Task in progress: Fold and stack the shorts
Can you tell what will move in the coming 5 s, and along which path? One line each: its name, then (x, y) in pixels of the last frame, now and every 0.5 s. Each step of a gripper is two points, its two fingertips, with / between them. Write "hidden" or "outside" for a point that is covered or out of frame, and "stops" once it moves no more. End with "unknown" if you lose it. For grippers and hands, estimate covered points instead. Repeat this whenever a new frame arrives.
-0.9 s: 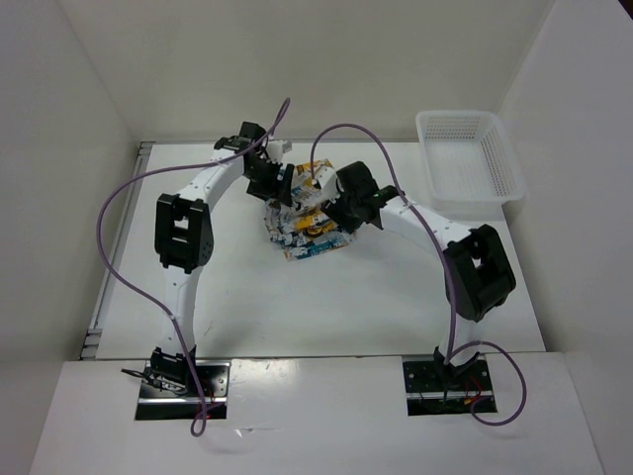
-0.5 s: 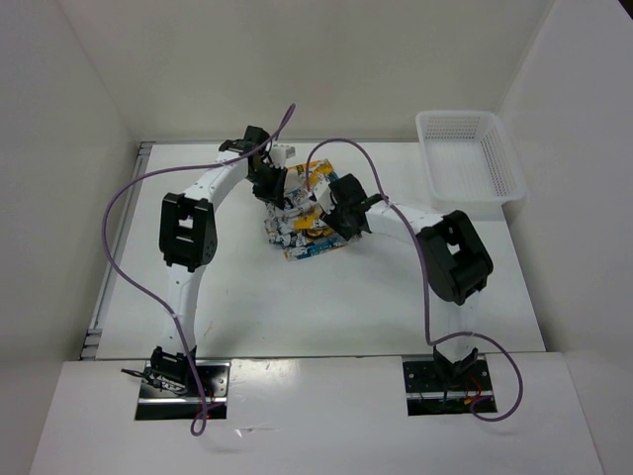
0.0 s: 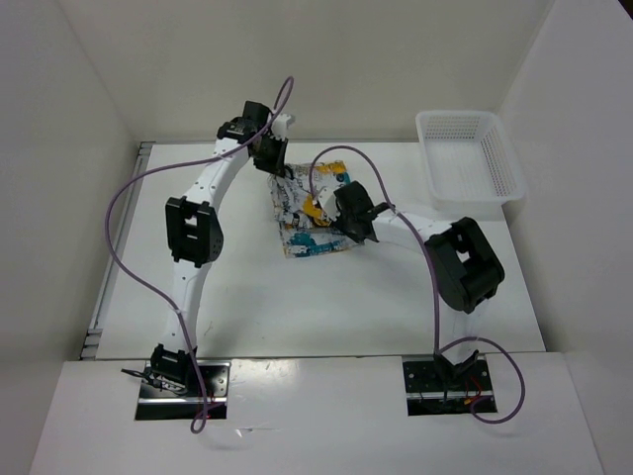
patterned shorts with large yellow patch: (311, 199) (312, 204) (312, 207) (312, 207) (312, 208) (303, 218) (302, 219) (302, 219) (302, 211) stops
folded teal and white patterned shorts: (315, 210) (316, 213) (316, 213) (316, 213) (315, 214) (305, 225) (305, 227) (306, 228) (305, 217) (308, 211) (308, 211)
robot's left gripper: (281, 174)/(283, 175) (266, 184)/(288, 189) (266, 192)/(286, 197) (273, 211)/(291, 214) (286, 220)/(288, 220) (272, 236)/(273, 237) (273, 240)/(274, 240) (272, 238)/(273, 238) (267, 232)/(267, 232) (259, 232)/(268, 234) (249, 215)/(267, 218)
robot's right gripper: (354, 230)/(354, 230) (339, 240)/(345, 229) (323, 193)/(336, 181) (328, 180)/(339, 175) (333, 190)/(342, 189) (342, 183)/(350, 182) (321, 182)/(337, 178) (318, 188)/(326, 187) (333, 174)/(333, 174) (334, 171)/(343, 172) (328, 145)/(356, 140)

